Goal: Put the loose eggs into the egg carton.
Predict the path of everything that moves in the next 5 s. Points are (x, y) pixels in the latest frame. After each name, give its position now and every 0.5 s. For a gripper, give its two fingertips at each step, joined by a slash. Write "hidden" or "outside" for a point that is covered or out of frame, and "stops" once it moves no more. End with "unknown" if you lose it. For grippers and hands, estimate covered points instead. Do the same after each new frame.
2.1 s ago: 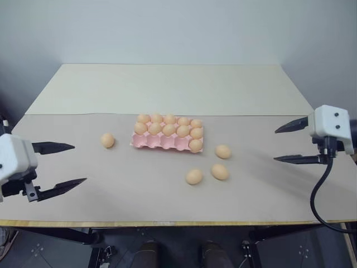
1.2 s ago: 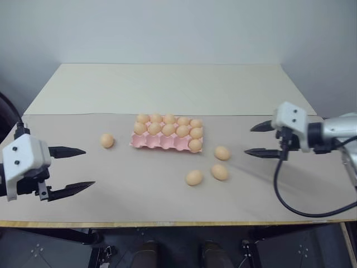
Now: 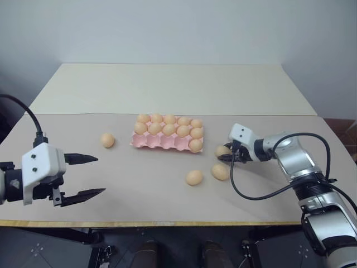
beige egg: (223, 152) (203, 142) (177, 129) (178, 142) stops
beige egg: (220, 172) (219, 172) (217, 171) (218, 172) (219, 172) (219, 172) (220, 172) (218, 168) (201, 151) (184, 133) (173, 136)
right gripper: (222, 146)/(217, 157) (203, 136)/(196, 147) (178, 122)/(170, 135) (187, 124)/(178, 143) (219, 136)/(212, 157) (250, 151)/(246, 175) (238, 155)/(234, 180) (216, 155)/(209, 175) (201, 141)/(193, 158) (186, 127)/(177, 140) (180, 126)/(172, 142)

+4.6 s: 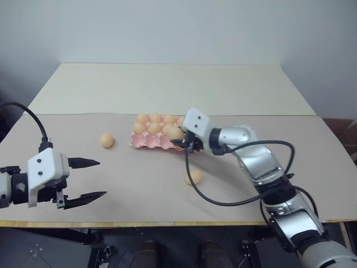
beige egg: (176, 135) (172, 137) (167, 139) stops
left gripper: (100, 164)/(107, 192) (100, 164)/(107, 192) (100, 164)/(108, 193) (97, 163)/(105, 191) (88, 162)/(97, 190) (87, 161)/(96, 190) (89, 163)/(98, 192) (92, 166)/(101, 195) (96, 170)/(104, 198) (97, 171)/(105, 200) (98, 171)/(106, 200)
right gripper: (178, 128)/(170, 141) (181, 126)/(172, 142) (183, 123)/(175, 144) (209, 129)/(202, 154) (247, 138)/(243, 165) (255, 141)/(253, 169) (240, 147)/(240, 176) (216, 154)/(218, 181) (194, 163)/(196, 185) (185, 169)/(187, 183) (185, 167)/(186, 181)

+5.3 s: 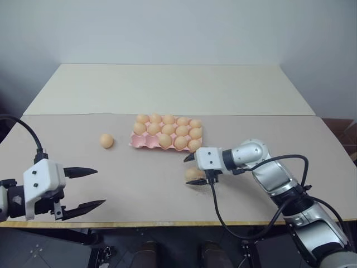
beige egg: (194, 174) (193, 171) (180, 157) (160, 137) (155, 139) (149, 141) (147, 142) (151, 141) stops
beige egg: (107, 141) (107, 141) (105, 141) (103, 142) (103, 142) (103, 142) (102, 142) (106, 140) (109, 140) (109, 140) (114, 128)
left gripper: (98, 171)/(106, 200) (99, 173)/(107, 201) (99, 173)/(107, 201) (96, 172)/(105, 199) (93, 166)/(104, 192) (90, 160)/(102, 186) (74, 149)/(93, 169) (68, 130)/(93, 140) (89, 132)/(109, 136) (103, 136)/(123, 140) (107, 124)/(126, 127)
right gripper: (184, 161)/(185, 183) (187, 163)/(189, 182) (177, 150)/(176, 164) (162, 127)/(158, 143) (169, 123)/(164, 143) (175, 119)/(169, 143) (200, 133)/(197, 159) (200, 132)/(196, 160) (205, 132)/(199, 159) (209, 132)/(202, 157) (210, 131)/(203, 156)

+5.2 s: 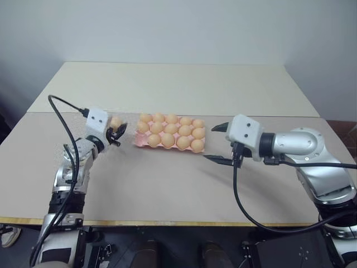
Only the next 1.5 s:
beige egg: (115, 123) (131, 131) (138, 138) (137, 139)
left gripper: (109, 119)/(127, 122) (126, 118)/(143, 128) (132, 122)/(148, 139) (101, 135)/(117, 160)
right gripper: (211, 130)/(203, 156) (215, 129)/(206, 155) (218, 130)/(209, 155) (239, 132)/(230, 158)

